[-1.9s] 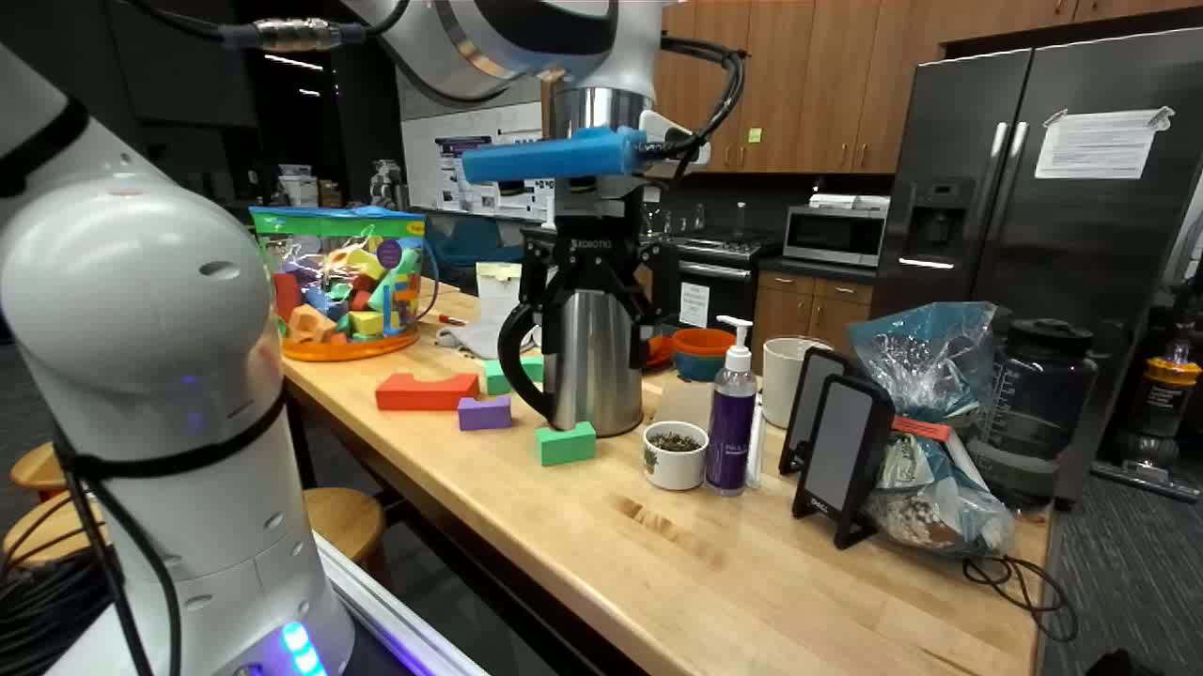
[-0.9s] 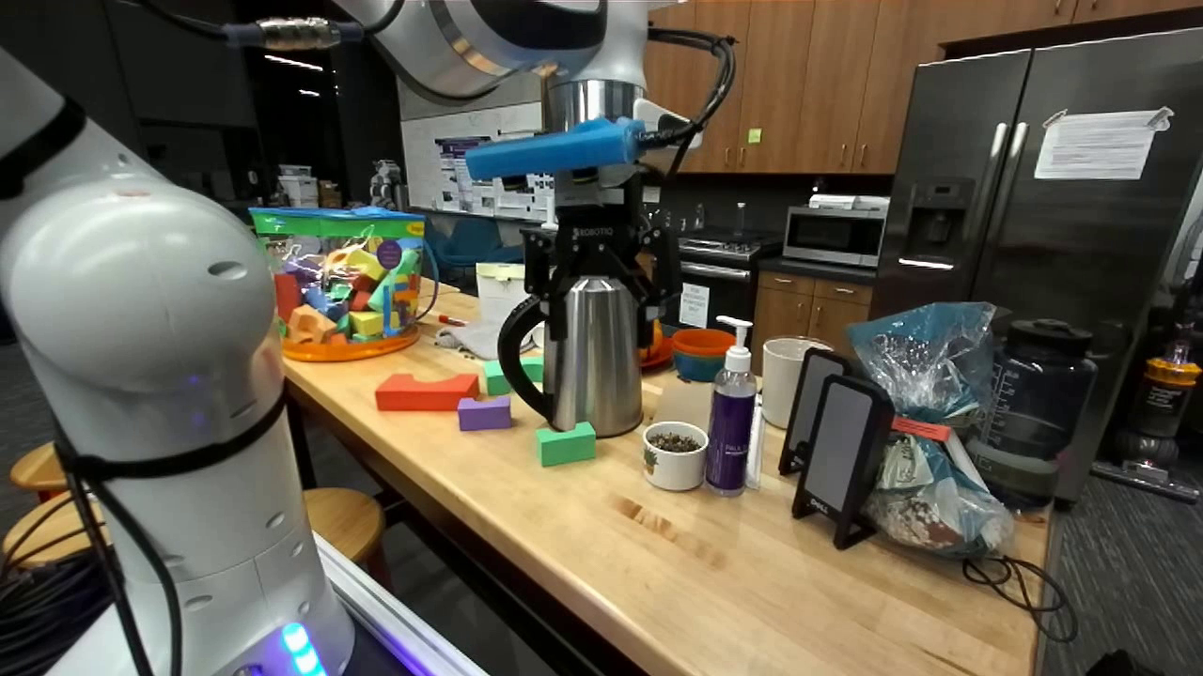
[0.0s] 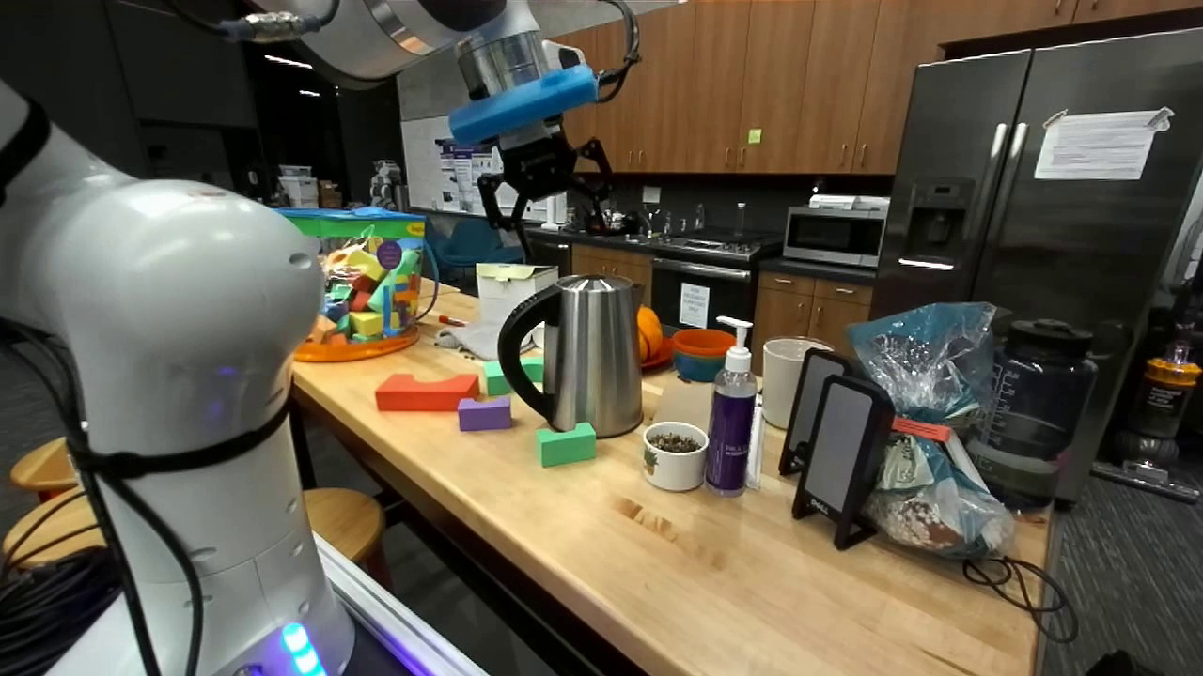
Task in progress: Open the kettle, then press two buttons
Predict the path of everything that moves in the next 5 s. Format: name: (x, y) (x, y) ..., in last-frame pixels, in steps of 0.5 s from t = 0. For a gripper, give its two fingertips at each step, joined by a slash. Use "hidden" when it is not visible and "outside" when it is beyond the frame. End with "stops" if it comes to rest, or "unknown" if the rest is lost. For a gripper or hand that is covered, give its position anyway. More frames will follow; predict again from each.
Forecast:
gripper: (603, 236)/(536, 258) (567, 185)/(509, 215) (564, 182)/(508, 213) (572, 167)/(525, 204) (596, 183)/(558, 222) (613, 216)/(577, 251) (623, 228)/(584, 260) (620, 237)/(578, 266) (619, 239)/(575, 267) (620, 248)/(575, 276) (628, 250)/(582, 277)

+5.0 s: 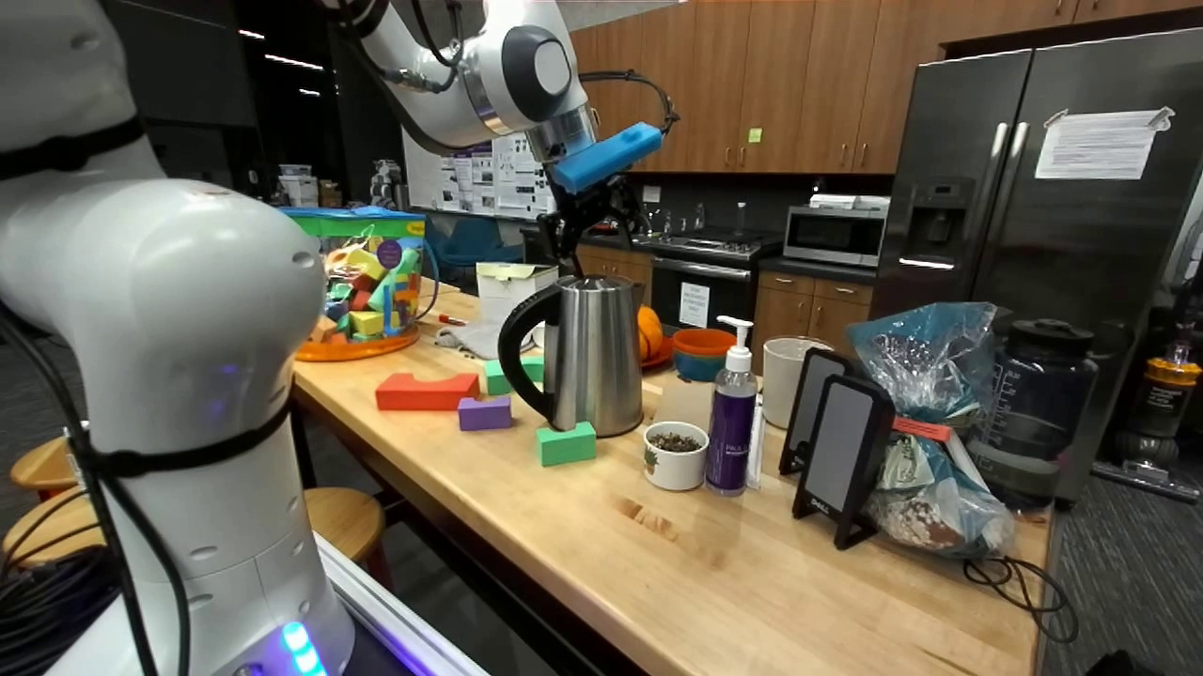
gripper: (628, 250)/(582, 277) (634, 249)/(589, 276) (636, 250)/(591, 276) (638, 252)/(592, 278) (642, 246)/(595, 273) (640, 201)/(595, 232) (619, 174)/(571, 204) (580, 135)/(534, 172) (544, 143)/(505, 183) (528, 167)/(494, 205) (532, 195)/(495, 231)

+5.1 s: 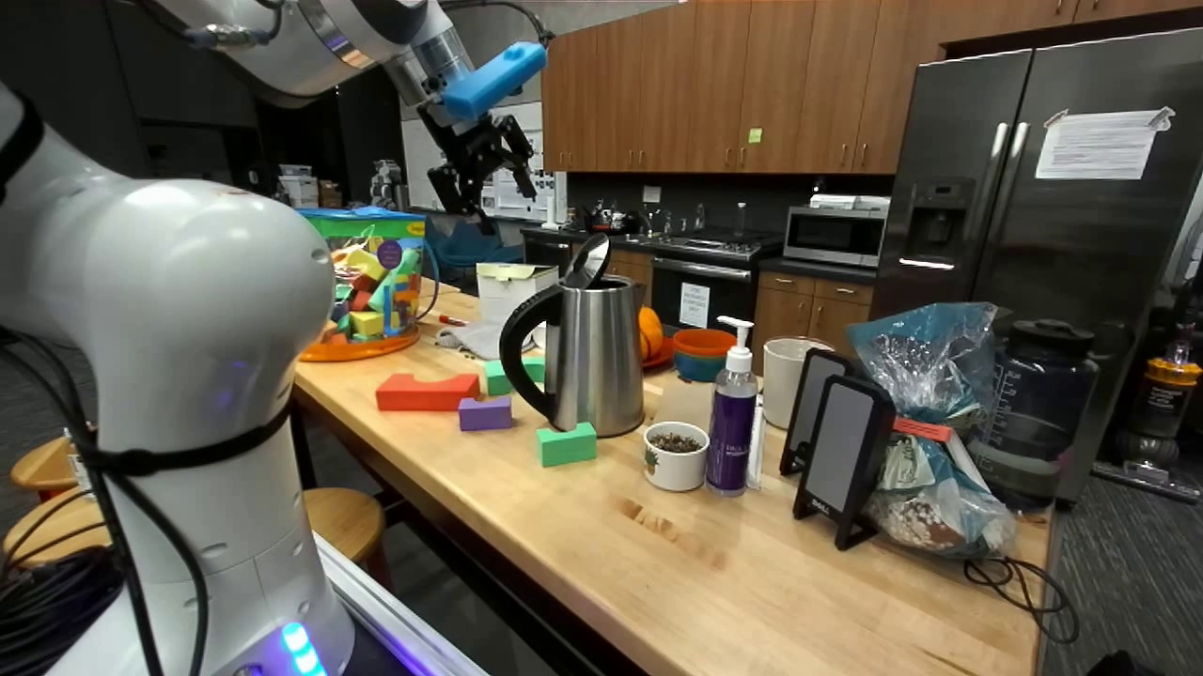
gripper: (531, 201)/(494, 236) (526, 234)/(489, 265) (526, 251)/(493, 282) (533, 247)/(502, 279) (532, 266)/(503, 297) (536, 274)/(512, 306) (541, 274)/(519, 307) (542, 274)/(520, 307) (549, 274)/(526, 307) (553, 273)/(530, 307) (537, 269)/(516, 302)

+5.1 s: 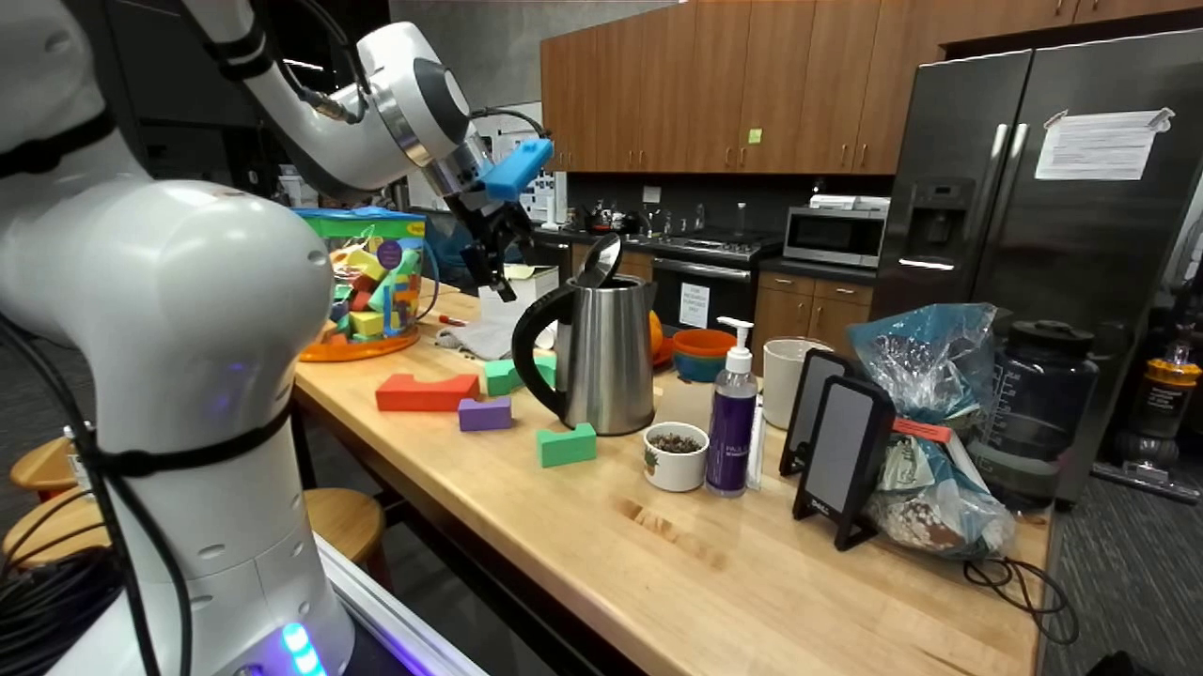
gripper: (534, 266)/(514, 299) (526, 232)/(508, 266) (541, 222)/(522, 257) (556, 248)/(539, 281) (559, 266)/(543, 299) (560, 267)/(545, 300) (559, 265)/(545, 299) (558, 265)/(546, 299) (556, 266)/(547, 300) (553, 263)/(544, 296) (541, 229)/(533, 264)

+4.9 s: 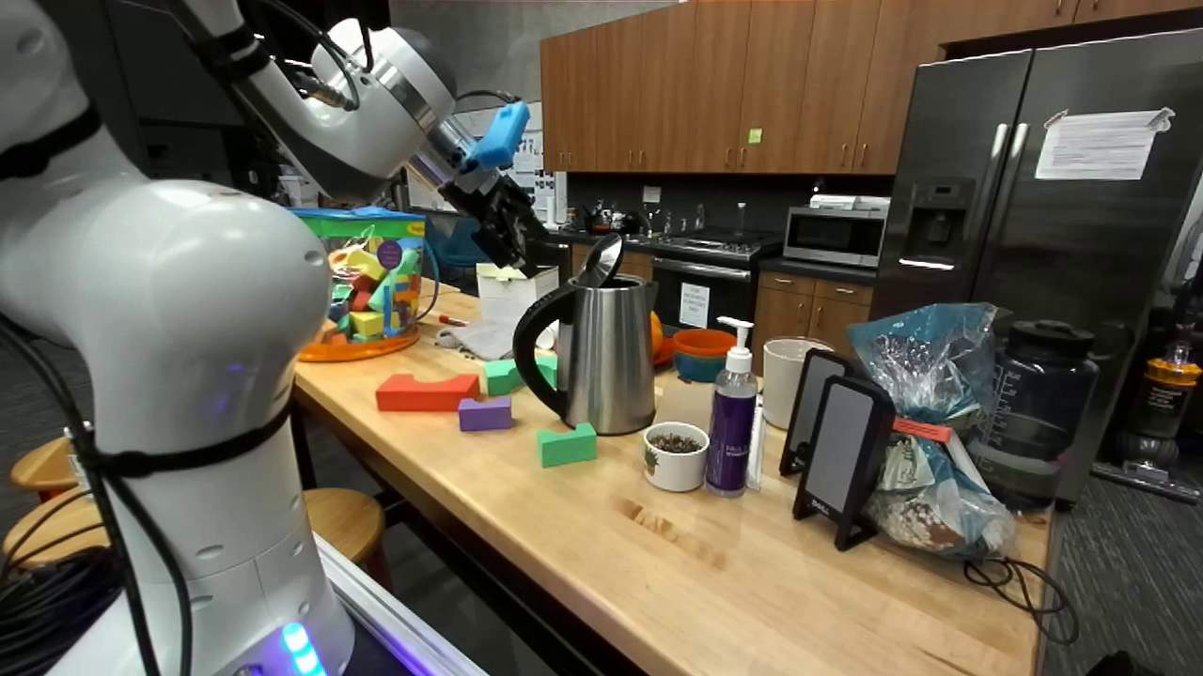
gripper: (545, 238)/(537, 272) (527, 214)/(521, 250) (541, 190)/(532, 231) (583, 176)/(567, 223) (595, 172)/(577, 221) (585, 195)/(563, 239) (563, 197)/(534, 232) (584, 177)/(549, 206) (607, 197)/(569, 219) (625, 205)/(585, 225) (636, 216)/(595, 235)

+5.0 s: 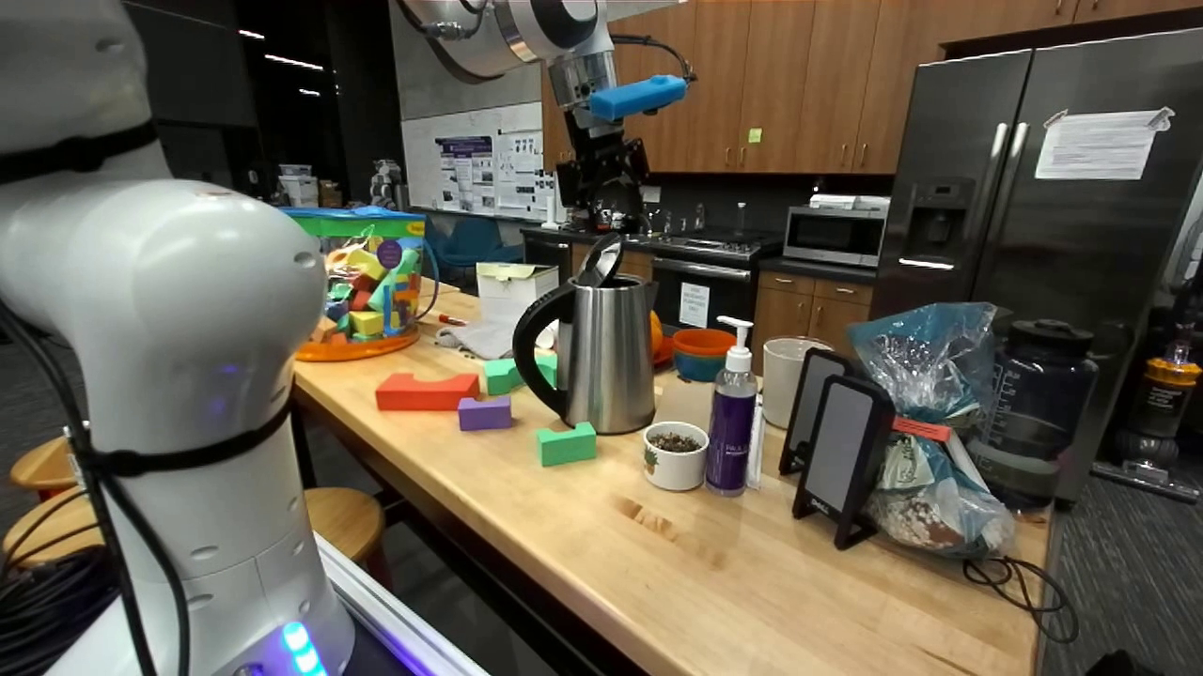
gripper: (636, 216)/(595, 235) (644, 221)/(604, 240) (648, 221)/(609, 242) (652, 231)/(613, 252) (658, 238)/(619, 259) (661, 248)/(624, 269) (662, 255)/(624, 275) (662, 252)/(625, 272) (652, 213)/(615, 235) (621, 204)/(587, 225) (609, 205)/(574, 232)

